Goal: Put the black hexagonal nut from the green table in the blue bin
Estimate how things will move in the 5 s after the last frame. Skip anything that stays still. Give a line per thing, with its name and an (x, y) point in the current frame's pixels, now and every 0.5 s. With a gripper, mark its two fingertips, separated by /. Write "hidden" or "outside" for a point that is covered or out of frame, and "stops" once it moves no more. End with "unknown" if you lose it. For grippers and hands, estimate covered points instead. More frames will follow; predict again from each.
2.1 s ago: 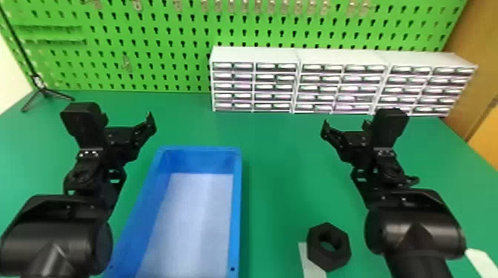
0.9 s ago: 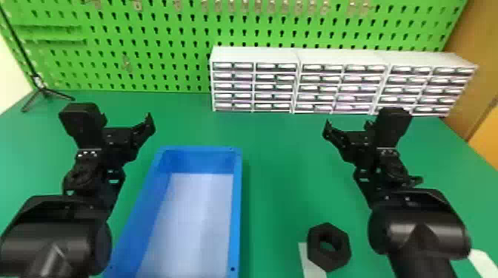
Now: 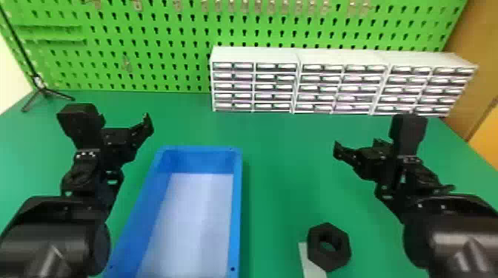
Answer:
black hexagonal nut: (328, 247) (328, 247) (328, 247) (328, 247) (328, 247) (328, 247) (329, 246) (330, 241) (331, 236) (331, 231) (328, 218)
robot's left gripper: (102, 115)/(145, 114) (100, 115)/(143, 114) (97, 115)/(141, 114) (95, 117)/(139, 116) stops
robot's right gripper: (336, 143)/(372, 142) (340, 166)/(374, 161) (343, 187)/(375, 176) (334, 207)/(362, 190) (331, 220)/(356, 197) (324, 231)/(346, 206) (326, 237)/(346, 211) (325, 237)/(342, 214) (330, 228)/(335, 222) (332, 225)/(336, 220) (329, 211)/(333, 207)

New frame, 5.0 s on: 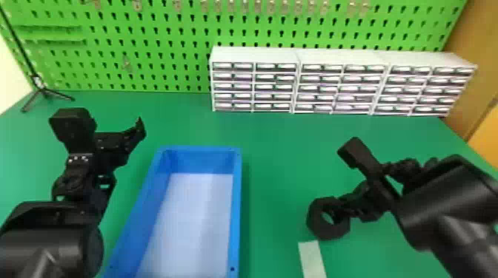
black hexagonal nut: (328, 218) (312, 196) (287, 178) (259, 171) (227, 171) (203, 182) (192, 190) (198, 194) (212, 195) (212, 192) (212, 189)
robot's right gripper: (329, 211)/(333, 207) (315, 190)/(319, 186) (288, 169)/(291, 166) (259, 163)/(262, 159) (227, 163)/(230, 159) (201, 173)/(204, 168) (190, 183)/(193, 177) (187, 189)/(195, 173) (191, 195)/(205, 163) (192, 194)/(206, 162) (194, 191)/(208, 159)

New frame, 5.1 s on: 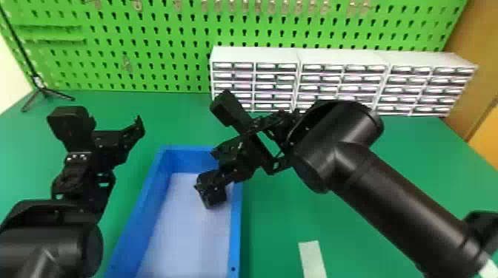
robot's left gripper: (92, 118)/(136, 116) (92, 118)/(136, 117) (92, 118)/(136, 117) (92, 118)/(136, 117) (91, 119)/(134, 117) (90, 119)/(134, 117) (93, 119)/(137, 117) (97, 119)/(140, 117) (106, 121)/(148, 119) stops
robot's right gripper: (195, 189)/(210, 158) (209, 172)/(227, 148) (233, 150)/(253, 132) (255, 138)/(276, 124) (278, 125)/(305, 119) (293, 120)/(324, 117) (301, 121)/(336, 118) (307, 123)/(344, 121) (315, 129)/(352, 128) (320, 136)/(357, 136) (321, 137)/(359, 138)

